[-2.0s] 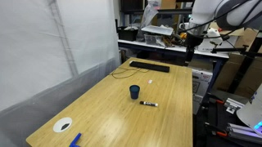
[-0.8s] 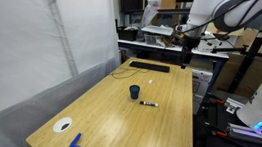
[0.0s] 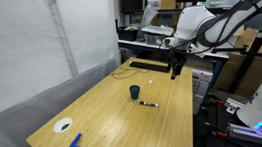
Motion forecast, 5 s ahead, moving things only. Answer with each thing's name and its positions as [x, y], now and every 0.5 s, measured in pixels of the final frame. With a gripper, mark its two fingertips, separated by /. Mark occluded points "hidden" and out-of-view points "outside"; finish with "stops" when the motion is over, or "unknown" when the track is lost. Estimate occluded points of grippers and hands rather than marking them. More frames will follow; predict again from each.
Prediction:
gripper: [168, 70]/[172, 78] [168, 71]/[172, 79] [163, 83]/[165, 93] [157, 90]/[157, 98] [151, 93]/[150, 101] [148, 97]/[148, 105] [146, 98]/[146, 107] [146, 99]/[147, 108] [144, 99]/[145, 108] [142, 101]/[142, 106] [141, 102]/[141, 104]

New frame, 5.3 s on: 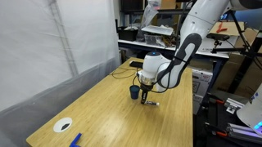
black and white marker: [150, 103] [150, 97] [146, 88] [133, 77] [126, 75] [129, 81] [130, 86] [131, 89] [132, 90] stops
gripper: [142, 101]/[142, 103] [143, 95]/[143, 97] [138, 85]/[137, 87] [127, 74]/[127, 76] [121, 70]/[120, 72] [124, 73]/[123, 75] [124, 83]/[124, 84] [125, 84]/[124, 86] [128, 85]/[127, 91] [133, 85]/[131, 92] [138, 86]/[136, 94]

